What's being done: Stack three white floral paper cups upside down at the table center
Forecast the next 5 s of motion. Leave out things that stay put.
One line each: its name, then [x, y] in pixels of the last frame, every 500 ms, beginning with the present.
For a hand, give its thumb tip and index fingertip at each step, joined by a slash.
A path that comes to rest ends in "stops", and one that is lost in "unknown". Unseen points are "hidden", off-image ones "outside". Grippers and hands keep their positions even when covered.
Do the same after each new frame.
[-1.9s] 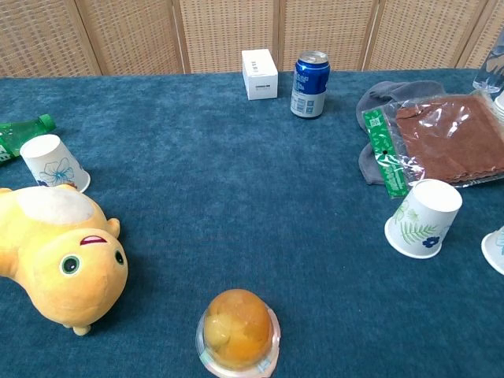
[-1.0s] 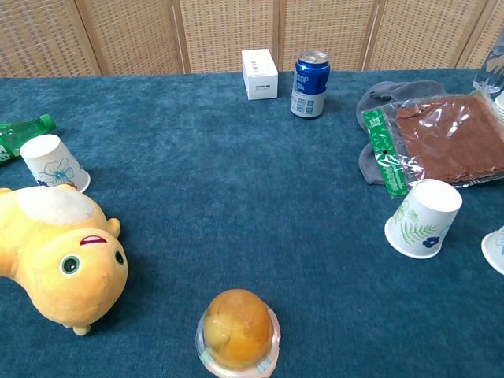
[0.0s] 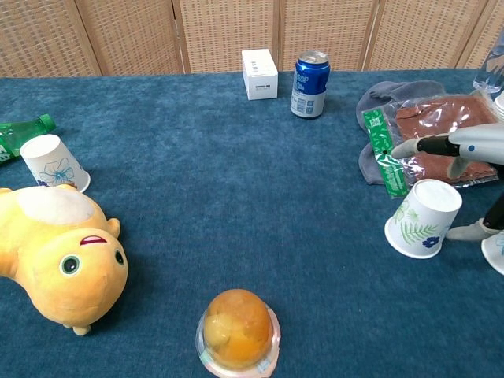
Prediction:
white floral paper cup: [423, 219] [423, 219] [422, 219] [402, 205] [340, 176] [283, 165] [265, 158] [263, 155] [257, 165] stops
right robot hand: [448, 235]/[392, 154] [439, 239]/[389, 167] [430, 234]/[399, 191] [406, 219]/[382, 186] [343, 189]/[319, 157] [282, 177]/[262, 146] [261, 169]/[244, 138] [261, 167]/[242, 135] [261, 145]/[232, 90] [314, 94]/[279, 27] [390, 80]/[358, 9]

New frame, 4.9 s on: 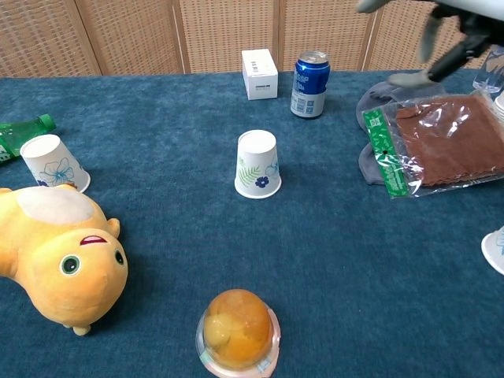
white floral paper cup: [55, 166] [55, 166] [55, 166] [55, 166] [55, 166] [55, 166] [55, 166] [55, 166] [55, 165] [55, 141] [98, 104]
left robot hand: outside outside outside outside outside outside [2, 169]/[42, 99] [25, 181]/[69, 116] [41, 179]/[68, 133] [45, 152]/[62, 116] [85, 115]/[105, 75]

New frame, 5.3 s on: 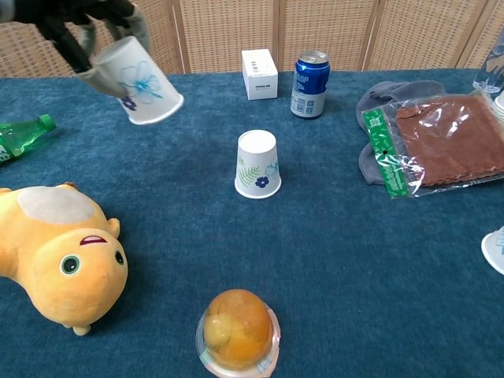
white floral paper cup: [140, 82] [224, 98] [240, 103] [247, 113] [249, 126] [257, 153] [257, 159] stops
left robot hand: [124, 94]/[147, 50] [209, 111]/[231, 65] [225, 116]/[248, 72] [234, 124]/[257, 82] [236, 129]/[262, 83] [226, 120]/[263, 56] [152, 89]/[192, 14] [14, 68]/[51, 0] outside outside outside

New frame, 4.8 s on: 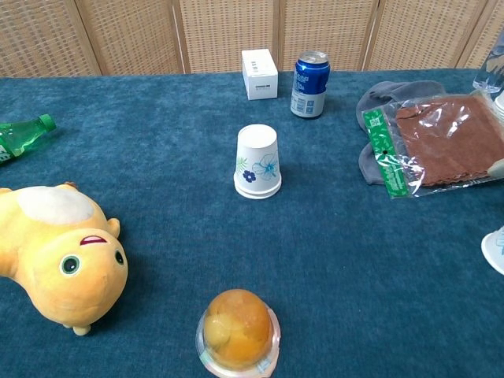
white floral paper cup: [502, 242] [502, 242] [502, 244] [502, 232] [461, 150] [387, 119] [319, 108] [277, 107] [261, 109] [261, 112] [257, 155]
right robot hand: [502, 256]/[489, 171] [502, 266]/[494, 194] outside [502, 243]/[502, 202] [470, 164]/[439, 127] [395, 131]/[363, 99] [323, 118]/[297, 89] [278, 115]/[254, 89] [261, 117]/[238, 93] [260, 120]/[236, 97] [262, 116]/[224, 72]

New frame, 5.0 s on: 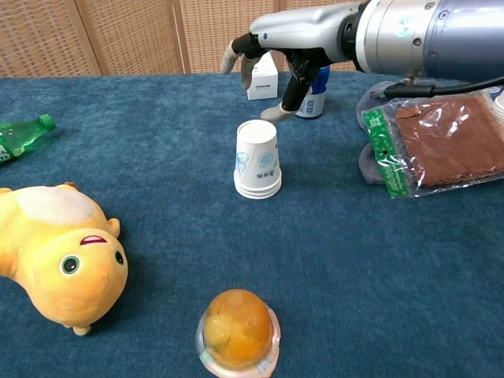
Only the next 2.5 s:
right robot hand: [262, 116]/[224, 72] [351, 85]/[312, 28] [435, 34]/[400, 5] outside outside outside

